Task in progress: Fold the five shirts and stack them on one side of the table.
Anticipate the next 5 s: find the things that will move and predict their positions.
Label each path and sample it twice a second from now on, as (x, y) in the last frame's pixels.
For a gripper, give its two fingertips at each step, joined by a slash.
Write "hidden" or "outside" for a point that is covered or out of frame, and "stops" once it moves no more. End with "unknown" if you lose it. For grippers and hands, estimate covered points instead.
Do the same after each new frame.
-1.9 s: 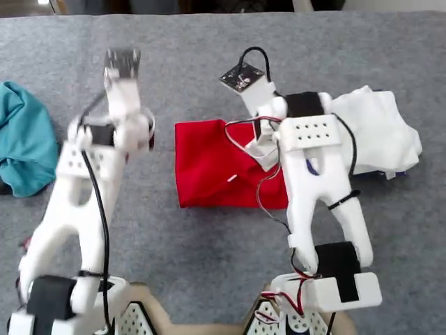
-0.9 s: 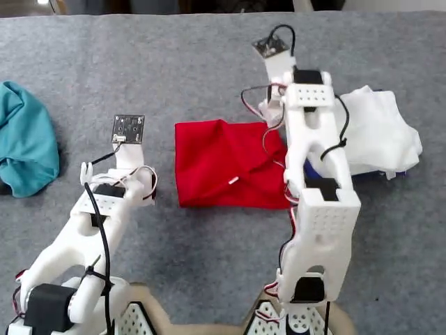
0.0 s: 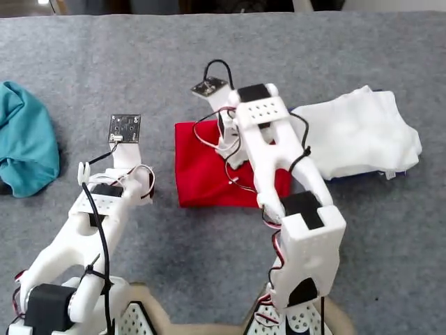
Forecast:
left gripper: (143, 193)/(151, 195) (143, 193)/(151, 195) (143, 193)/(151, 195) (143, 193)/(151, 195) (143, 193)/(151, 195) (143, 193)/(151, 194) (155, 175)/(163, 177) (179, 148)/(186, 150) (185, 145)/(192, 147) (178, 143)/(186, 144) (169, 147)/(177, 149)
right gripper: (231, 163)/(238, 160) (247, 139)/(255, 137) (264, 116)/(271, 114) (268, 118)/(275, 116) (269, 126)/(276, 124) (269, 133)/(277, 131) (273, 159)/(281, 156) (279, 188)/(287, 185) (279, 187)/(287, 185) (280, 191)/(287, 188) (280, 187)/(290, 184)

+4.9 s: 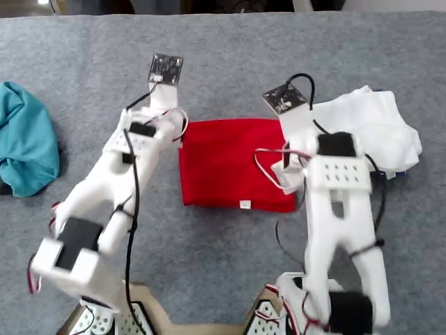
red shirt: (236, 164) (236, 164) (236, 164) (237, 164) (237, 161) (238, 156) (261, 149) (303, 142) (345, 136) (367, 135) (369, 139)
left gripper: (173, 141)/(180, 143) (158, 165)/(166, 167) (146, 186)/(154, 187) stops
right gripper: (284, 186)/(292, 182) (269, 189)/(283, 191) (254, 191)/(273, 197) (245, 185)/(263, 194) (249, 184)/(260, 190) (256, 169)/(263, 172) (281, 152)/(288, 156) (323, 144)/(329, 148) (365, 135)/(370, 140) (393, 127)/(398, 133) (394, 130)/(401, 138)

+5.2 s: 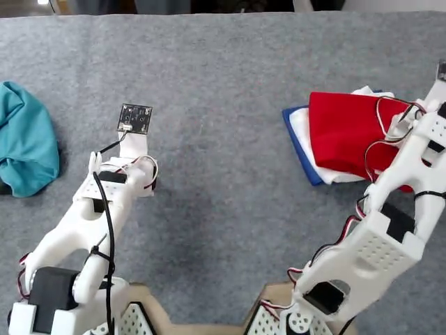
teal shirt: (19, 139) (19, 139) (19, 140) (36, 133) (80, 163) (123, 193) (119, 193) (117, 194) (103, 187) (123, 172) (192, 184)
left gripper: (146, 186)/(154, 187) (33, 158)/(55, 146) (34, 163)/(42, 156) (86, 138)/(95, 136) (101, 151)/(120, 153) (115, 164)/(144, 170) (19, 205)/(29, 196) (0, 218)/(6, 207) (0, 227)/(3, 217) (0, 231)/(3, 220) (0, 232)/(3, 221)
right gripper: (390, 136)/(397, 144) (367, 112)/(378, 119) (345, 107)/(358, 112) (344, 110)/(356, 114) (314, 112)/(328, 114) (284, 114)/(300, 114) (176, 181)/(192, 170) (154, 209)/(165, 199) (127, 178)/(135, 171) (135, 139)/(141, 133) (229, 163)/(237, 158)

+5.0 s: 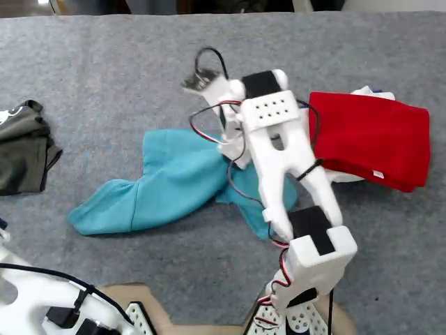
teal shirt: (192, 184) (194, 184) (194, 184) (157, 181) (119, 179) (107, 159) (136, 148) (170, 154) (191, 168) (196, 172) (197, 172)
left gripper: (0, 232)/(3, 221) (0, 238)/(0, 225) outside outside outside outside outside (6, 216)/(24, 200) (62, 178)/(86, 167) (116, 140)/(140, 132) (148, 139)/(168, 134)
right gripper: (229, 163)/(237, 158) (221, 147)/(239, 140) (133, 198)/(150, 182) (89, 178)/(101, 165) (45, 157)/(52, 147) (76, 108)/(83, 100) (172, 94)/(180, 89) (240, 140)/(249, 137) (272, 196)/(281, 193) (279, 192)/(296, 191) (244, 163)/(264, 160)

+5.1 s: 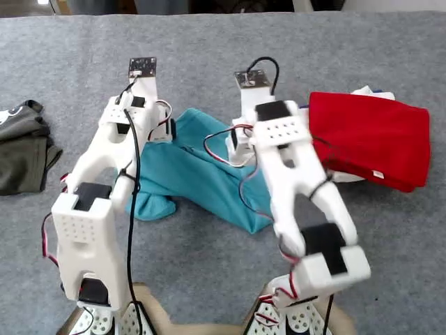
teal shirt: (197, 172) (193, 169) (158, 161) (112, 185) (91, 199) (90, 201) (89, 203) (88, 208) (101, 200) (142, 195) (153, 196)
left gripper: (153, 140)/(173, 136) (153, 138)/(161, 137) (95, 152)/(103, 149) (48, 192)/(56, 187) (31, 210)/(38, 205) (31, 211)/(38, 205) (28, 214)/(37, 206) (17, 229)/(32, 216) (28, 237)/(45, 224) (38, 220)/(58, 203) (92, 169)/(119, 162)
right gripper: (236, 156)/(256, 153) (240, 161)/(251, 158) (216, 122)/(225, 118) (175, 90)/(185, 84) (166, 94)/(178, 87) (181, 121)/(196, 113) (167, 147)/(183, 138) (132, 165)/(144, 156) (165, 143)/(174, 140) (222, 151)/(231, 149) (239, 168)/(247, 166)

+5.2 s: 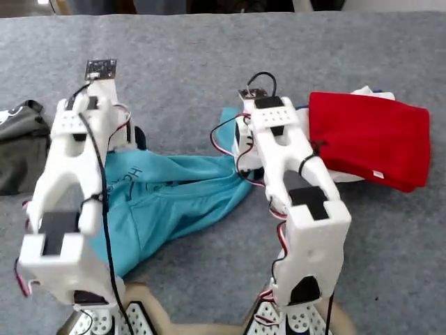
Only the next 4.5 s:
teal shirt: (157, 196) (162, 193) (167, 188) (164, 191) (157, 200) (161, 200) (164, 200) (166, 200) stops
left gripper: (114, 148)/(143, 145) (113, 148)/(133, 146) (108, 145)/(116, 142) (88, 155)/(96, 151) (76, 172)/(86, 165) (71, 173)/(85, 163) (67, 173)/(84, 161) (65, 171)/(84, 158) (64, 168)/(85, 155) (64, 165)/(86, 151)
right gripper: (245, 174)/(254, 172) (257, 173)/(265, 171) (270, 159)/(279, 158) (282, 159)/(297, 158) (211, 152)/(229, 145) (218, 181)/(234, 174) (226, 210)/(240, 203) (232, 202)/(245, 196) (238, 169)/(249, 165) (244, 137)/(254, 134)

